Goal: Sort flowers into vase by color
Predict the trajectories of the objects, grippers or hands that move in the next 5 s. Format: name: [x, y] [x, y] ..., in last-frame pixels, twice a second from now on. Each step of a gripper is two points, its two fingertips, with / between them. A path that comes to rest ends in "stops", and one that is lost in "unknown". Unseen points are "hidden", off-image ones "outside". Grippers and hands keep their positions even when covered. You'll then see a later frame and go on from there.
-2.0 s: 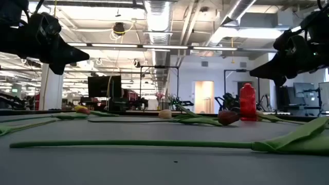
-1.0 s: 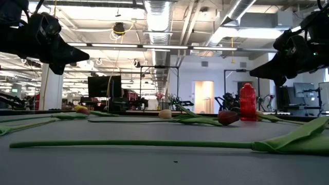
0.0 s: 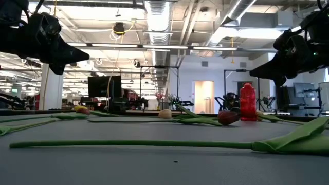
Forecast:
dark red tulip: [188, 120] [188, 120] [188, 120] [188, 120] [188, 120] [188, 120] [188, 120] [188, 120] [188, 120] [187, 120] [182, 94]
robot's left gripper: [89, 57]/[89, 57] [89, 55]/[89, 55] [87, 56]/[87, 56] [89, 45]/[89, 45] [103, 31]/[102, 22] [118, 31]/[117, 26] [128, 77]/[124, 75] [158, 104]/[155, 105] [158, 124]/[158, 127] [149, 129]/[148, 130] [145, 118]/[145, 118]
robot's right gripper: [251, 77]/[250, 78] [251, 77]/[250, 78] [250, 75]/[250, 76] [247, 44]/[247, 46] [249, 27]/[248, 29] [253, 31]/[254, 35] [242, 31]/[243, 44] [246, 32]/[247, 45] [251, 29]/[250, 43] [250, 28]/[250, 43] [253, 26]/[252, 41]

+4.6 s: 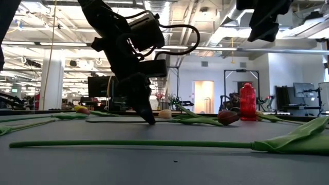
dark red tulip: [187, 120] [181, 87] [171, 48] [151, 14] [136, 9] [136, 9] [143, 11] [148, 11] [148, 11] [149, 15] [165, 19]
robot's left gripper: [148, 130]/[148, 130] [147, 106]/[147, 106] [145, 51]/[145, 51] [152, 6]/[152, 6] outside outside outside outside outside outside [163, 16]/[165, 5]
robot's right gripper: [251, 27]/[250, 42] [252, 25]/[251, 40] [245, 8]/[242, 26] outside/[207, 12] outside outside outside outside outside outside outside

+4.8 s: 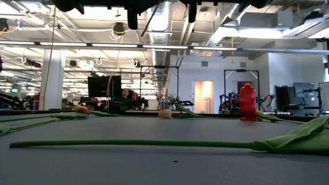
dark red tulip: [151, 18] [186, 22] [221, 25] [242, 29] [243, 31] [244, 35] [247, 50] [251, 55] [256, 53] stops
robot's left gripper: [165, 0]/outside [159, 28]/[163, 16] [159, 29]/[163, 17] [158, 32]/[163, 20] [158, 32]/[163, 20] [158, 32]/[163, 20] [158, 33]/[162, 21] [157, 37]/[161, 25] [141, 42]/[142, 30] [119, 51]/[123, 38] [88, 49]/[87, 34]
robot's right gripper: outside [201, 15]/[201, 16] [230, 27]/[231, 27] [240, 40]/[240, 40] [240, 45]/[241, 45] [241, 48]/[242, 48] [245, 56]/[249, 58] [250, 55]/[257, 60] [258, 44]/[262, 52] [271, 20]/[270, 36] [285, 12]/[286, 34]

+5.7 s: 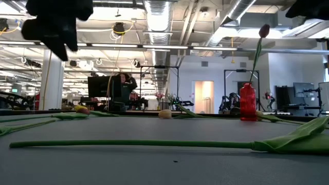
dark red tulip: [60, 116] [60, 116] [60, 116] [60, 116] [60, 116] [100, 83] [126, 40] hidden hidden hidden hidden
robot's left gripper: [67, 60]/[75, 52] [51, 70]/[64, 67] [37, 101]/[51, 100] [31, 117]/[43, 116] [25, 125]/[34, 124] [83, 94]/[84, 94] [147, 9]/[147, 9] outside outside outside outside
robot's right gripper: outside/[290, 19] outside/[288, 17] [276, 1]/[273, 25] [278, 2]/[275, 26] [278, 2]/[274, 26] [277, 2]/[274, 26] outside/[261, 19] outside outside outside outside

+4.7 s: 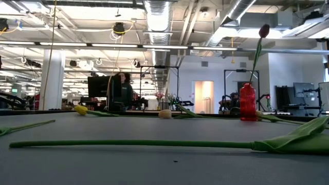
dark red tulip: hidden hidden hidden [252, 11] [263, 28] [249, 27] [248, 28] [246, 29] [245, 30] [247, 33] [250, 39]
robot's left gripper: outside outside outside outside [173, 5]/outside [169, 18]/[176, 6] [168, 23]/[175, 12] stops
robot's right gripper: outside outside outside outside [259, 9]/[259, 9] [246, 20]/[247, 20] [244, 34]/[244, 34] [240, 42]/[240, 42] [240, 44]/[241, 44] [243, 51]/[244, 51] [244, 54]/[246, 54]

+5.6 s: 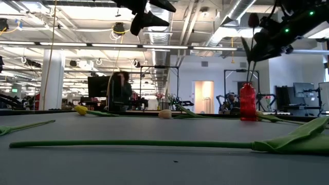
dark red tulip: [250, 47] [248, 54] stops
robot's left gripper: [169, 24]/[175, 12] [170, 24]/[175, 10] [165, 31]/[169, 16] [162, 27]/[164, 11] [165, 31]/[168, 13] [164, 31]/[172, 7] [147, 24]/outside [202, 76]/[205, 58] [215, 124]/[221, 126] [177, 161]/[174, 167] [184, 81]/[184, 81]
robot's right gripper: [247, 61]/[254, 61] [251, 65]/[258, 65] [262, 58]/[265, 64] [278, 37]/[275, 51] [311, 7]/[299, 31] outside outside outside outside outside outside

